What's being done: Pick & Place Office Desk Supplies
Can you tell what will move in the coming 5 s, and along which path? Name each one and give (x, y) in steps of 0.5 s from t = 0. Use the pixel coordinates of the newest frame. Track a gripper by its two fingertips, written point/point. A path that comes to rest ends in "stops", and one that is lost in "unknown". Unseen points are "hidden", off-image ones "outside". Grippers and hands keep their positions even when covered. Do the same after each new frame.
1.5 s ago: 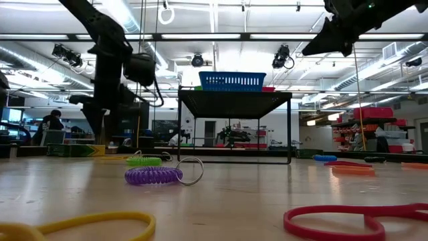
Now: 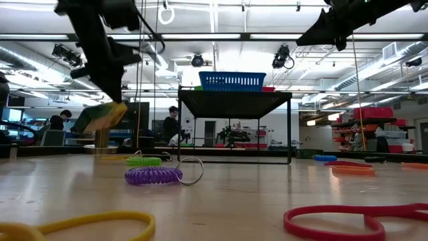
yellow and green Crayola crayon box: (99, 118) (144, 61) (190, 5) hidden hidden hidden hidden (246, 44) (230, 74) (209, 110) (203, 127)
robot's left gripper: (120, 103)/(120, 103) (158, 30)/(158, 30) outside outside outside outside outside outside outside outside outside
robot's right gripper: (297, 43)/(297, 44) (291, 46)/(291, 46) (304, 23)/(303, 28) outside outside outside outside (266, 19)/(261, 29) (230, 98)/(230, 101) (212, 124)/(213, 125) (215, 140)/(217, 140)

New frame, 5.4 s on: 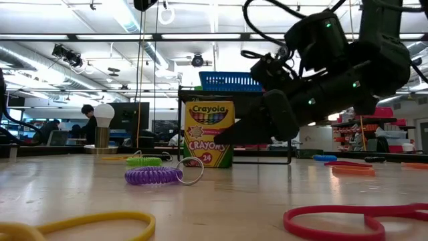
yellow and green Crayola crayon box: (209, 133) (209, 133) (209, 133) (209, 133) (209, 133) (209, 133) (225, 78) (223, 26) (208, 48) (210, 74) (210, 82)
robot's left gripper: outside outside outside outside (227, 87)/(231, 75) (213, 113)/(215, 110) (217, 107)/(217, 106) outside (205, 36)/(206, 35) (212, 70)/(212, 69) (210, 77)/(211, 77)
robot's right gripper: (217, 141)/(220, 140) (253, 124)/(253, 123) (309, 76)/(308, 80) (332, 65)/(332, 65) (343, 57)/(342, 57) (347, 59)/(347, 59) (347, 59)/(346, 59) (344, 58)/(344, 58) (339, 57)/(339, 57) (339, 58)/(339, 58) (341, 62)/(341, 62)

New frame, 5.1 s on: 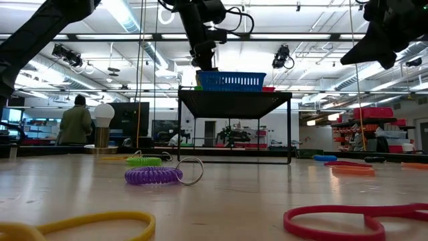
orange rubber band: (353, 171) (353, 171) (353, 171) (353, 171) (353, 171) (353, 171) (353, 171) (353, 171) (353, 171) (353, 171) (371, 165)
robot's left gripper: (210, 76)/(211, 77) (213, 74)/(215, 75) (213, 61)/(215, 64) (205, 50)/(205, 50) (212, 43)/(212, 43) (214, 38)/(214, 38) (186, 56)/(187, 55) (182, 51)/(182, 50) (178, 61)/(178, 61) stops
robot's right gripper: (341, 62)/(341, 63) (342, 64)/(342, 64) (342, 64)/(342, 64) (341, 64)/(341, 64) (341, 64)/(341, 64) (341, 64)/(341, 64) (335, 85)/(335, 86) (353, 76)/(353, 77) (368, 130)/(373, 135) (354, 162)/(355, 165) (354, 173)/(354, 174)

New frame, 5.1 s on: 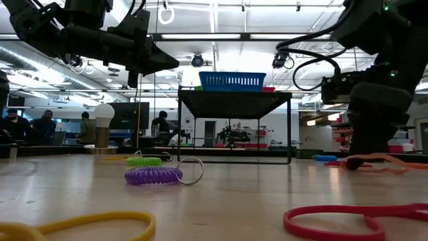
orange rubber band: (376, 163) (378, 172) (378, 172) (378, 172) (358, 122) (313, 49) (248, 49) (238, 73) hidden hidden hidden
robot's right gripper: (353, 171)/(353, 171) (342, 125)/(342, 125) (364, 163)/(361, 164) (358, 171)/(357, 171) (355, 166)/(355, 166) (300, 45)/(300, 45) (242, 49)/(242, 49) (239, 73)/(239, 73) (239, 74)/(239, 74) (230, 76)/(230, 77) (226, 69)/(230, 73)

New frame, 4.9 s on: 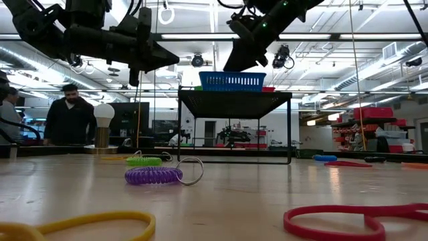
green coil keychain: (144, 161) (144, 161) (144, 161) (144, 161) (144, 161) (140, 161) (141, 126) (166, 62) (200, 24) (226, 25) (236, 32)
robot's left gripper: (179, 59)/(179, 59) (180, 57)/(180, 56) (186, 66)/(186, 66) (143, 87)/(143, 86) (128, 142)/(134, 139) (129, 164)/(136, 162) (132, 141)/(133, 140) (165, 55)/(165, 54) (200, 30)/(200, 29) (224, 32)/(224, 31) (232, 39)/(233, 38)
robot's right gripper: (225, 71)/(229, 74) (244, 48)/(244, 49) (266, 37)/(266, 37) (279, 41)/(279, 42) (279, 42)/(279, 43) (279, 42)/(279, 42) (280, 43)/(280, 43) (282, 41)/(282, 42) (249, 17)/(251, 22) (240, 5)/(246, 21) (238, 24)/(244, 35)

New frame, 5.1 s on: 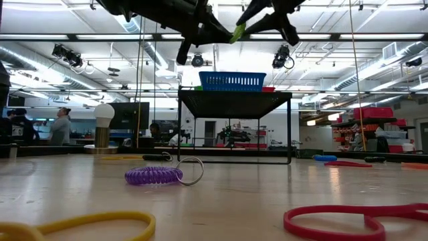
green coil keychain: (237, 33) (245, 39) (249, 42) hidden hidden hidden hidden hidden hidden hidden hidden
robot's left gripper: (233, 39)/(233, 38) (223, 36)/(226, 29) (213, 18)/(216, 10) (206, 27)/(206, 27) (203, 36)/(203, 33) (201, 39)/(202, 37) (199, 34)/(200, 32) (203, 27)/(203, 27) (201, 49)/(201, 49) (177, 73)/(177, 72) (177, 101)/(179, 99)
robot's right gripper: (238, 27)/(243, 36) (243, 34)/(244, 36) (257, 46)/(258, 47) (250, 91)/(252, 92) (251, 74)/(258, 78) (267, 54)/(268, 54) (287, 33)/(288, 33) (285, 25)/(285, 26) (289, 42)/(289, 42) (314, 72)/(314, 72) (319, 72)/(319, 73)

